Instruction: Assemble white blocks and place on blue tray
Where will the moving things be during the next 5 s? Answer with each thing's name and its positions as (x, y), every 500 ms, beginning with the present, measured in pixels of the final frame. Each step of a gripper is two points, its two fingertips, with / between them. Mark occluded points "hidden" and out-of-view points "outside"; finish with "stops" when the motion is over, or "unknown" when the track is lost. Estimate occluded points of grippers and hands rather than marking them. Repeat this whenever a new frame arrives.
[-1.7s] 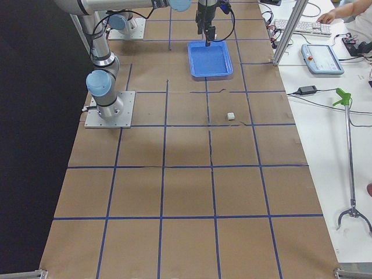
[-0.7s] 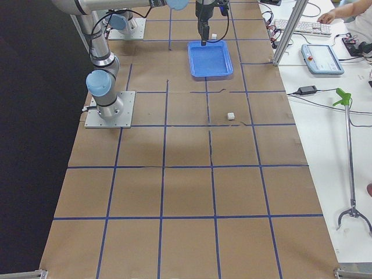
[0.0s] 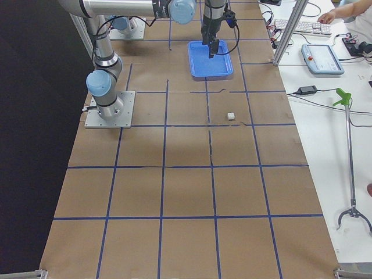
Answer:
white block: hidden hidden hidden (214, 37) (214, 35) (213, 35) (209, 42) (207, 48) (206, 53) (206, 55) (206, 56)
robot's left gripper: (210, 21)/(210, 28) (212, 28)/(211, 36) (213, 30)/(212, 37) (214, 31)/(212, 38) (214, 35)/(213, 38) (215, 30)/(214, 33) (210, 40)/(207, 43) (208, 48)/(203, 49) (208, 51)/(203, 52) (209, 55)/(204, 56) (213, 52)/(201, 55)
robot's right gripper: (205, 46)/(211, 58) (215, 72)/(226, 84) (228, 89)/(243, 98) (232, 99)/(249, 103) (229, 109)/(245, 111) (224, 115)/(240, 114) (222, 117)/(236, 116) (222, 116)/(235, 116) (224, 116)/(233, 116) (226, 115)/(232, 115) (229, 112)/(235, 111)

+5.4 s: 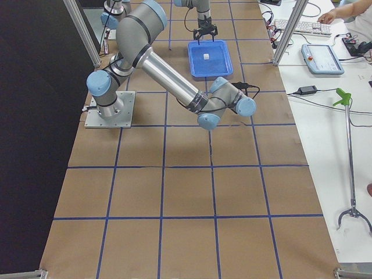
robot's left gripper: (213, 42)/(200, 45) (204, 17)/(190, 19) outside/(185, 3) outside outside outside outside stops
robot's right gripper: (228, 100)/(235, 101) (220, 81)/(225, 81) (214, 64)/(220, 64) (210, 59)/(215, 59) (207, 59)/(212, 59) (206, 60)/(210, 60) stops

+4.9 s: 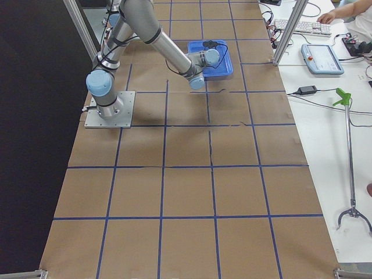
robot's right gripper: (204, 59)/(209, 59) (204, 59)/(209, 59) (203, 59)/(208, 59) (203, 59)/(208, 59) (203, 59)/(208, 59) (202, 59)/(209, 59) (201, 59)/(212, 60) (205, 56)/(217, 60) (212, 55)/(224, 62) (213, 51)/(223, 60) (208, 45)/(214, 56)

